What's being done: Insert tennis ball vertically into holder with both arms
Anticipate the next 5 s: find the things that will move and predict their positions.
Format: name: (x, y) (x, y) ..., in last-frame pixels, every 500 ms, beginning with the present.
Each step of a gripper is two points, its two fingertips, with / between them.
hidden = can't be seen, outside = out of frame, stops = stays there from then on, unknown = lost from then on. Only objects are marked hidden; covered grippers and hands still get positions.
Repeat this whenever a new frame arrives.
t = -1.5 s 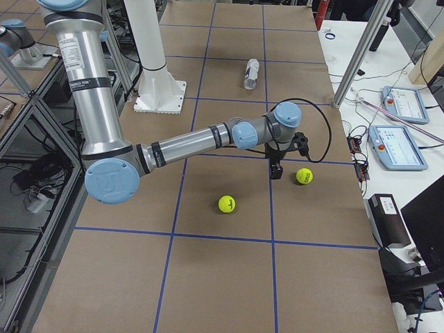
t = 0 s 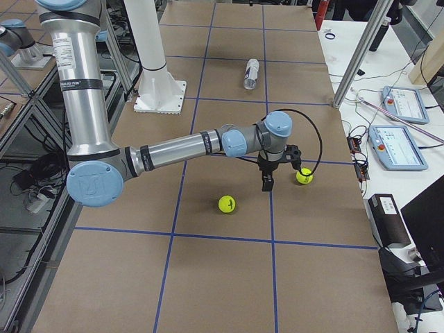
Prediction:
robot's left gripper: (251, 0)/(251, 6) (255, 3)/(253, 8) (263, 14)/(258, 18) (264, 33)/(256, 37) (264, 52)/(253, 58) (263, 58)/(250, 64) (260, 63)/(246, 66) (262, 72)/(247, 74) (258, 77)/(243, 78) (256, 80)/(241, 81) (257, 81)/(242, 82)
robot's right gripper: (262, 171)/(265, 190) (259, 174)/(261, 193) (258, 175)/(260, 195) (258, 175)/(260, 195) stops

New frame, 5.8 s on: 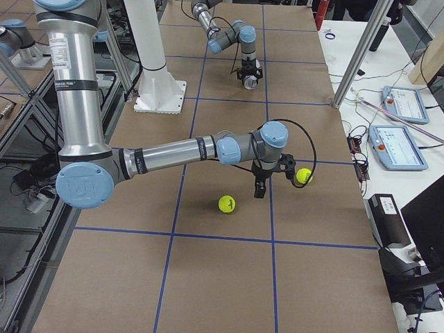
clear tennis ball can: (251, 75) (257, 72) (263, 69) (264, 70) (259, 75) (254, 80) (251, 83) stops
yellow tennis ball: (227, 204) (227, 204) (227, 204) (227, 204) (227, 204) (227, 204) (227, 204) (227, 204) (227, 204) (227, 204) (236, 189)
robot's left gripper: (257, 84)/(243, 84) (257, 84)/(245, 85) (271, 77)/(258, 80) (275, 69)/(263, 74) (267, 69)/(255, 74) (262, 69)/(251, 74) (258, 67)/(247, 72) stops
robot's right gripper: (256, 176)/(257, 196) (256, 176)/(257, 195) (257, 174)/(258, 194) (259, 171)/(260, 191) (261, 167)/(263, 187) (261, 164)/(265, 185) (249, 174)/(251, 194) (232, 189)/(234, 208) (228, 195)/(230, 213) stops

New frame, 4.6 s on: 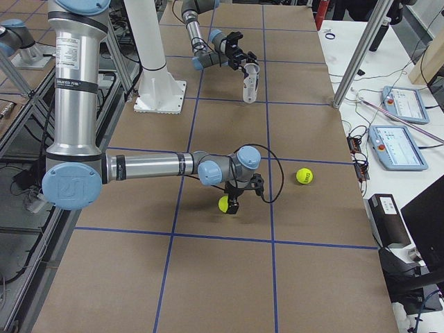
yellow tennis ball: (227, 204) (238, 186) (248, 168) (259, 150) (265, 125) (269, 101) (264, 79) (258, 68) (252, 64) (246, 66) (244, 67)
robot's right gripper: (226, 194)/(228, 212) (226, 195)/(228, 212) (228, 194)/(230, 207) (255, 154)/(256, 166) (270, 115)/(267, 127) (270, 90)/(266, 102) (265, 69)/(261, 81) (260, 61)/(256, 72) (254, 59)/(249, 70) (249, 62)/(244, 72) (247, 63)/(242, 74)

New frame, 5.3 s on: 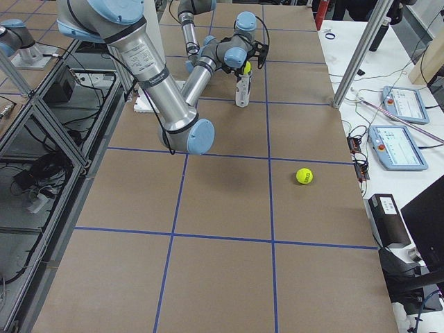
yellow tennis ball: (243, 67) (243, 86) (242, 99) stops
yellow tennis ball: (304, 176) (304, 176) (304, 176) (304, 176) (304, 176) (304, 176) (302, 171) (292, 140) (283, 109) (267, 91) (251, 73)
robot's right gripper: (246, 64)/(242, 74) (247, 62)/(241, 76) (247, 62)/(241, 76) (266, 92)/(261, 107) (295, 142)/(294, 158) (311, 165)/(309, 180) (309, 170)/(306, 184) (308, 169)/(306, 179) (286, 108)/(282, 118) (255, 74)/(249, 83) (246, 64)/(240, 73)

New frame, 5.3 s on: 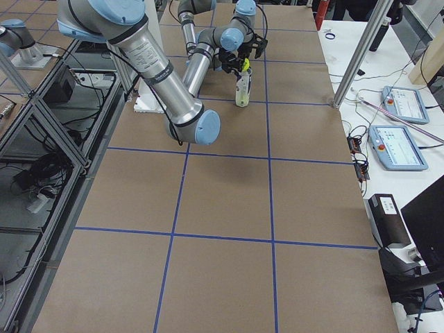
yellow tennis ball: (242, 64) (243, 65) (244, 68) (244, 76) (243, 83) stops
robot's left gripper: (250, 70)/(239, 75) (250, 70)/(239, 75) (250, 70)/(239, 75) (250, 70)/(239, 75) (251, 68)/(238, 74) (251, 53)/(239, 59) (261, 33)/(251, 38) (274, 29)/(269, 34) (285, 26)/(283, 32) (289, 21)/(287, 29) (279, 13)/(277, 19)
robot's right gripper: (246, 63)/(240, 72) (248, 63)/(243, 72) (248, 63)/(241, 74) (248, 63)/(241, 75) (251, 66)/(243, 78) (255, 76)/(248, 89) (263, 92)/(258, 106) (268, 101)/(264, 115) (274, 106)/(270, 120) (284, 128)/(283, 143) (285, 148)/(285, 165)

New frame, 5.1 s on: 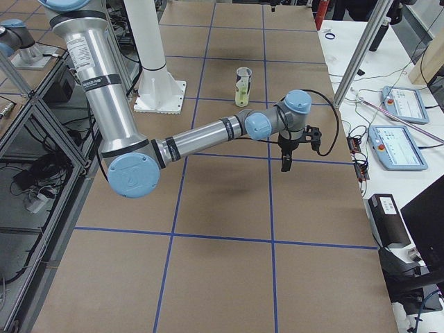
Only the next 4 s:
robot's left gripper: (275, 8)/(274, 14) outside/(267, 5) outside/(266, 3) outside/(263, 3) outside/(256, 2) outside/(250, 4) stops
robot's right gripper: (284, 151)/(284, 169) (279, 170)/(281, 189) (278, 176)/(279, 196) (278, 179)/(279, 199) (277, 180)/(279, 200) (275, 181)/(277, 202) (274, 182)/(276, 203) (274, 183)/(276, 204) (273, 190)/(277, 212)

